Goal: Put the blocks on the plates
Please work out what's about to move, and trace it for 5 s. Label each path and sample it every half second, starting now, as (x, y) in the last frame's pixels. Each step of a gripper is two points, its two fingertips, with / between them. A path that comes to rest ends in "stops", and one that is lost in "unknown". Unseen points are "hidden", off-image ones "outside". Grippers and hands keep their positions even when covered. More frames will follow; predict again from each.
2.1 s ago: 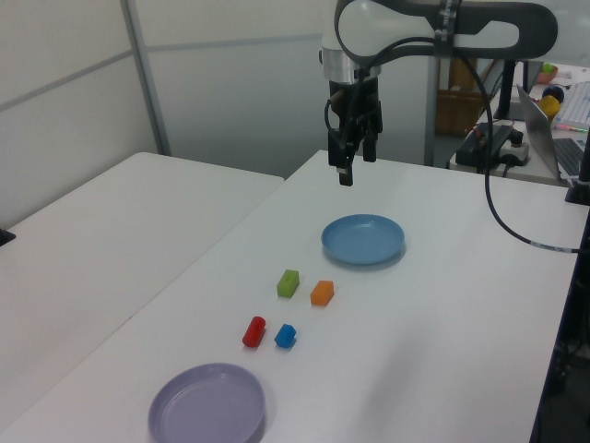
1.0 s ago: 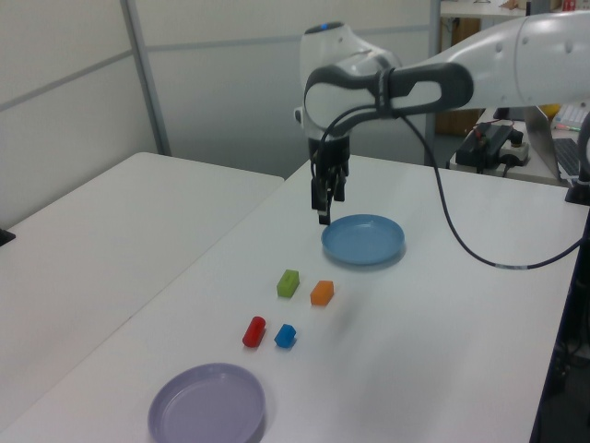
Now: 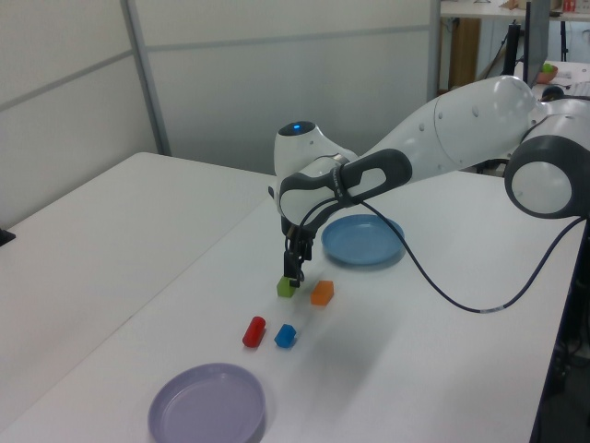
green block: (288, 283) (288, 282) (297, 258) (323, 231) (353, 238) (347, 243) stops
orange block: (322, 293) (322, 293) (322, 293) (322, 293) (322, 293) (322, 293) (322, 293) (322, 293) (323, 293) (323, 274) (338, 247)
gripper: (307, 260)/(296, 285) (297, 273)/(285, 297) (292, 256)/(281, 273) (343, 215)/(329, 228) (359, 234)/(345, 247) (356, 226)/(336, 244) (354, 228)/(335, 247) (334, 272)/(319, 296) (330, 284)/(317, 304) (325, 281)/(316, 294) (351, 232)/(340, 243)

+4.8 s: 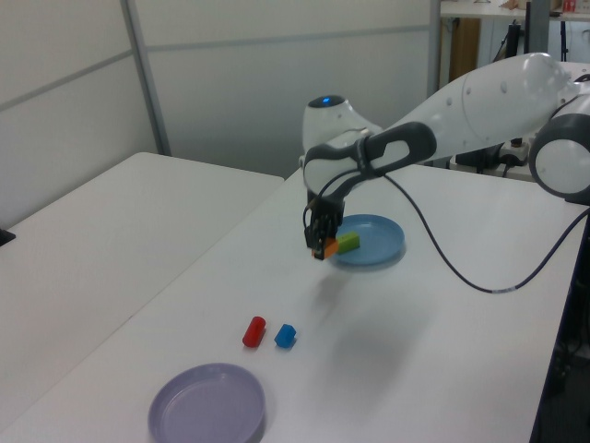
orange block: (325, 247) (356, 246) stops
red cylinder block: (254, 331) (254, 331) (254, 331) (254, 331) (254, 331) (254, 331) (254, 331) (253, 321) (279, 276) (334, 223) (289, 262)
gripper: (332, 243)/(322, 255) (362, 244)/(352, 255) (363, 238)/(350, 254) (336, 235)/(321, 257) (296, 254)/(283, 279) (272, 294)/(261, 323) (258, 313)/(249, 342) (255, 317)/(249, 338) (277, 254)/(267, 272) (344, 211)/(333, 225) (297, 245)/(288, 262)

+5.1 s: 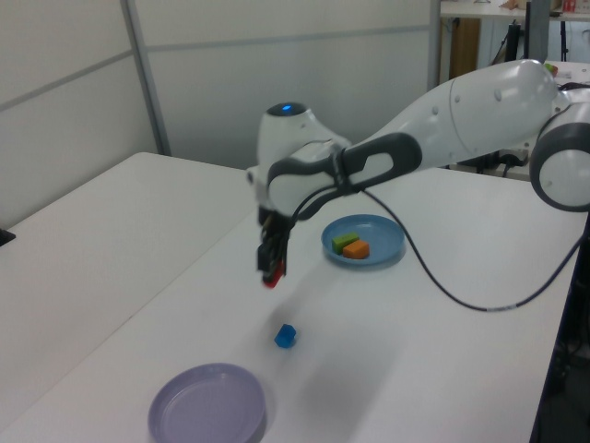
red cylinder block: (274, 273) (229, 343) (213, 391) (214, 406) stops
blue block: (285, 336) (285, 336) hidden hidden (285, 336) (285, 336) (285, 336) (285, 336) (264, 343) (241, 370) (239, 400)
gripper: (275, 266)/(265, 284) (230, 329)/(220, 354) (214, 375)/(205, 405) (213, 371)/(202, 410) (256, 300)/(239, 336) (294, 304)/(278, 338) (299, 326)/(287, 351) (290, 331)/(280, 351) (266, 321)/(259, 334) (237, 376)/(231, 394) (242, 391)/(236, 409)

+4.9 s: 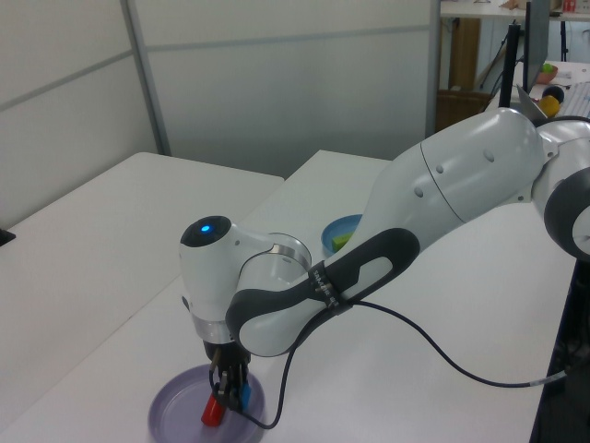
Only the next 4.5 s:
blue block: (240, 397) (235, 413) stops
gripper: (242, 391)/(236, 408) (240, 374)/(228, 409) (261, 311)/(243, 349) (328, 206)/(304, 235) (372, 155)/(345, 179) (376, 168)/(350, 192) (373, 165)/(346, 188) (370, 164)/(343, 187) (369, 165)/(342, 188) (364, 165)/(337, 187)

